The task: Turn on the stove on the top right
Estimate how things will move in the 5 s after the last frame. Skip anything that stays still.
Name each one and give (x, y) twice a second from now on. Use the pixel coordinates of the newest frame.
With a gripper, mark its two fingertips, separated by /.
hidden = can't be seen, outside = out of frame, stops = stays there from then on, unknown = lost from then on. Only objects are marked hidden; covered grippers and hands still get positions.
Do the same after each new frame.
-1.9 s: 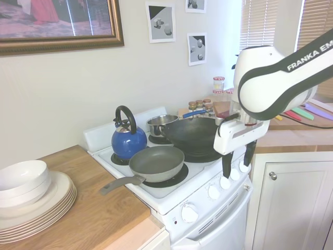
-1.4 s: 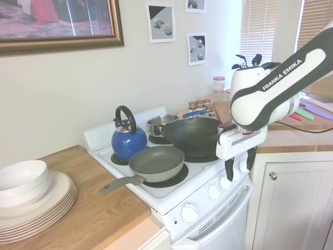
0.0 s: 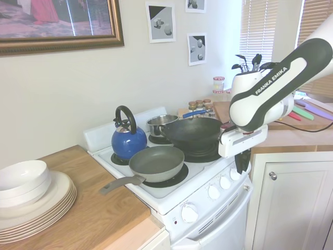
gripper: (245, 170)/(241, 172) (244, 169)/(244, 170) (244, 168)/(244, 168) (242, 169)/(242, 169) (240, 171)/(240, 171) (239, 171)/(239, 171) (239, 172)/(239, 172) (239, 172)/(239, 172) (232, 181)/(232, 181) (233, 180)/(233, 180) (234, 175)/(234, 175)

